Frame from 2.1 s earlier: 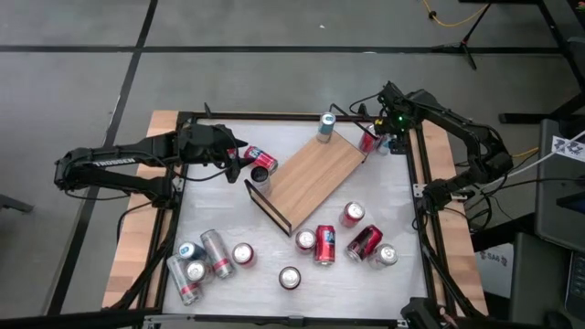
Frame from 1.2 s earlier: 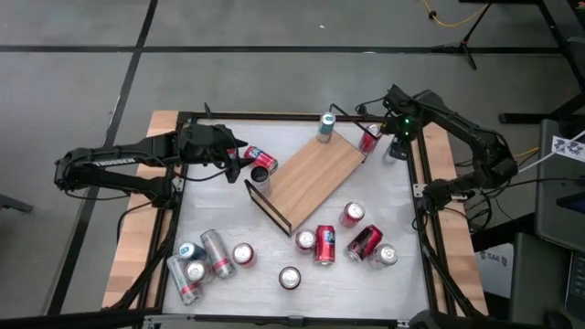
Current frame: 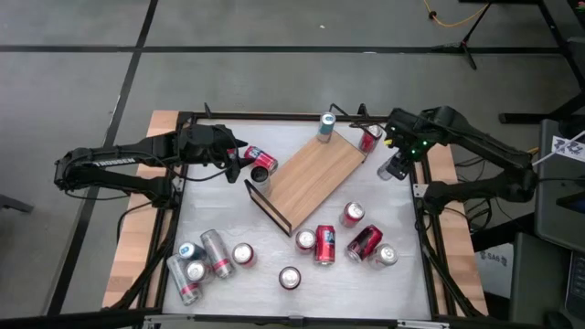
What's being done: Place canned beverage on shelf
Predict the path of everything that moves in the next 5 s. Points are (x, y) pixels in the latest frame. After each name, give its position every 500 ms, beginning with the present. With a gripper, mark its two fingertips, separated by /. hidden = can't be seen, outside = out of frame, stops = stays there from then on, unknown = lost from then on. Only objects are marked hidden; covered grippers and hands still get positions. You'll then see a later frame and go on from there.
slim blue and silver can: (390, 167) (373, 160) (357, 152) (345, 145) (341, 139) stops
robot's right gripper: (395, 168)/(403, 158) (382, 161)/(389, 150) (353, 153)/(356, 139) (349, 143)/(350, 131) (346, 141)/(346, 129) stops

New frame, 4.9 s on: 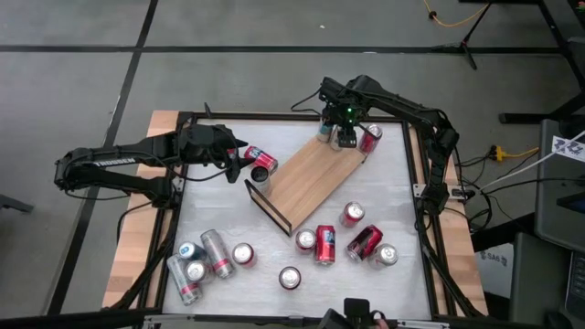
robot's left gripper: (249, 145)/(255, 159) (249, 145)/(255, 159) (249, 145)/(255, 159) (250, 150)/(256, 163) (253, 163)/(256, 179) (226, 200)/(235, 205) (202, 232)/(221, 232) (206, 237)/(224, 240) (203, 236)/(220, 242) (203, 240)/(220, 246) (206, 240)/(223, 245)
robot's right gripper: (344, 138)/(344, 126) (344, 141)/(345, 124) (353, 139)/(354, 122) (364, 133)/(367, 114) (362, 142)/(365, 121) (355, 151)/(356, 130) (351, 148)/(352, 126) (351, 148)/(352, 126) (354, 150)/(355, 128) (357, 149)/(358, 127) (359, 158)/(361, 137)

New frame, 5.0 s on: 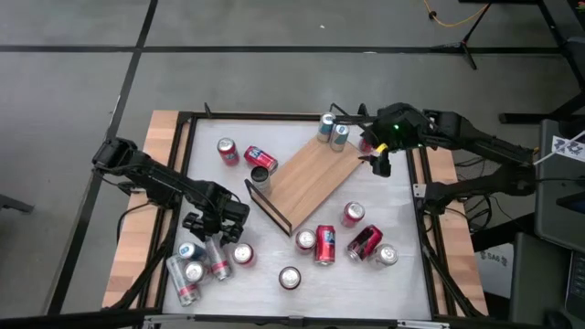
tall silver can with red band: (217, 256) (221, 244) (225, 231) (224, 228) (222, 226) (221, 225) (237, 219) (252, 191) (268, 159) (294, 153) (303, 154)
robot's left gripper: (205, 241)/(222, 246) (213, 229)/(230, 232) (218, 216)/(234, 220) (220, 219)/(233, 222) (225, 215)/(237, 219) (228, 211)/(237, 217) (252, 207)/(253, 214) (264, 180)/(259, 191) (277, 137)/(275, 147) (309, 137)/(305, 148) (319, 147)/(315, 159)
robot's right gripper: (359, 158)/(361, 137) (361, 162)/(363, 142) (361, 162)/(363, 142) (361, 162)/(363, 142) (360, 162)/(363, 142) (358, 161)/(360, 141) (338, 160)/(336, 138) (322, 166)/(319, 145) (321, 163)/(319, 142) (323, 161)/(323, 140) (326, 159)/(328, 139)

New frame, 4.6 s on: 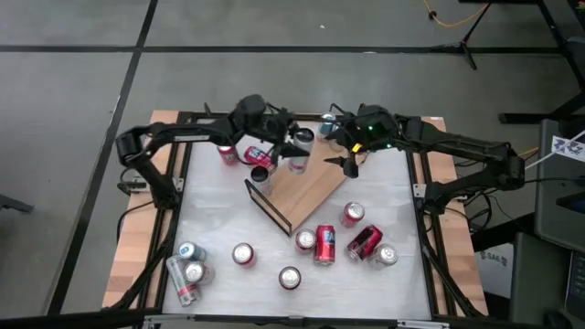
tall silver can with red band: (301, 151) (304, 156) (308, 161) (309, 163) (307, 157) stops
robot's left gripper: (314, 142)/(310, 153) (319, 149)/(316, 162) (321, 154)/(318, 166) (321, 157)/(318, 171) (318, 145)/(313, 158) (319, 154)/(313, 166) stops

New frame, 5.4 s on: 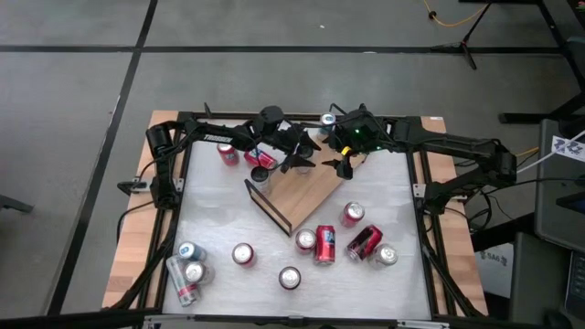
robot's left gripper: (321, 150)/(316, 165) (322, 144)/(317, 159) (318, 131)/(313, 147) (309, 152)/(307, 159) (295, 161)/(296, 161) (295, 157)/(295, 157) (295, 152)/(295, 152) stops
robot's right gripper: (322, 163)/(324, 143) (322, 162)/(324, 143) (327, 150)/(331, 130) (322, 146)/(327, 126) (315, 141)/(322, 122) (312, 146)/(318, 127) (312, 149)/(317, 130) (312, 159)/(314, 140) (311, 162)/(312, 143) (307, 162)/(307, 142) (305, 163)/(305, 143)

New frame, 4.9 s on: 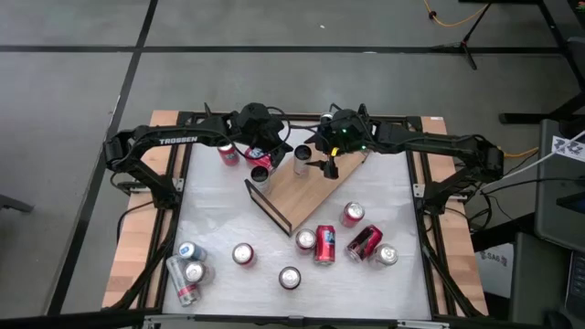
tall silver can with red band: (302, 160) (302, 160) (301, 164) (298, 170) (291, 180) (283, 190) (278, 194) stops
robot's left gripper: (293, 149)/(293, 149) (293, 150)/(293, 150) (293, 151)/(293, 151) (285, 143)/(285, 143) (273, 138)/(273, 138) (274, 144)/(274, 144) (274, 145)/(274, 145) (274, 145)/(274, 145) (274, 145)/(274, 145) (274, 145)/(274, 145) (264, 148)/(264, 148)
robot's right gripper: (306, 163)/(305, 143) (302, 163)/(302, 144) (301, 165)/(301, 148) (298, 178)/(297, 162) (290, 194)/(288, 177) (282, 193)/(280, 176) (277, 198)/(275, 181) (277, 197)/(274, 180) (277, 197)/(274, 180) (277, 199)/(274, 178) (284, 191)/(283, 169)

